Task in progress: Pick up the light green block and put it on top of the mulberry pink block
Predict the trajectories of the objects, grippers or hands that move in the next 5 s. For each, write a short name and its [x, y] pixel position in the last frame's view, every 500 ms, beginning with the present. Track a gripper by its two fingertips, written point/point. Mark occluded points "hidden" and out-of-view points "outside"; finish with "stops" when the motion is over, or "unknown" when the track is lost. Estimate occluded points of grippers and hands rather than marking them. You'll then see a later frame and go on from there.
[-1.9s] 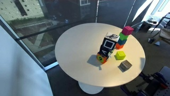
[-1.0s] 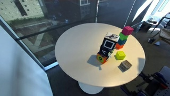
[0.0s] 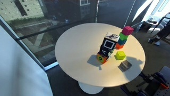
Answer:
gripper: [163, 38]/[155, 42] [154, 43]/[146, 46] [147, 45]/[138, 48] [144, 45]/[135, 48] [144, 45]/[135, 48] [141, 46]/[131, 49] [135, 49]/[125, 51] [130, 51]/[120, 53] [127, 51]/[117, 53] [125, 52]/[115, 53] [125, 51]/[116, 53]

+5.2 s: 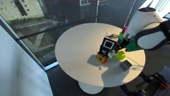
light green block: [121, 55] [121, 55] [122, 55] [123, 53] [125, 49] [127, 45] [129, 38] [131, 31] [131, 28] [131, 26] [131, 24]
gripper: [125, 51]/[116, 53] [126, 52]/[116, 53] [124, 53]/[118, 54] [125, 51]/[119, 52] [127, 48]/[121, 49] [129, 43]/[123, 44] [132, 36]/[125, 37] [133, 29]/[127, 30] [134, 25]/[127, 26] [135, 23]/[128, 23] [134, 23]/[127, 24]

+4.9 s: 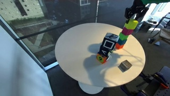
gripper: [134, 23]/[127, 23] [132, 23]/[126, 24] [132, 23]/[126, 23] [133, 22]/[126, 23] [133, 23]/[126, 23] [134, 23]/[126, 24] [136, 22]/[125, 23] [137, 21]/[126, 22] [140, 18]/[129, 20] [145, 20]/[133, 22] [148, 26]/[137, 28]

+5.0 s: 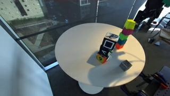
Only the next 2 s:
gripper: [148, 26]/[137, 28] [148, 30]/[138, 33] [150, 31]/[142, 35] [156, 31]/[147, 35] [161, 29]/[151, 34]

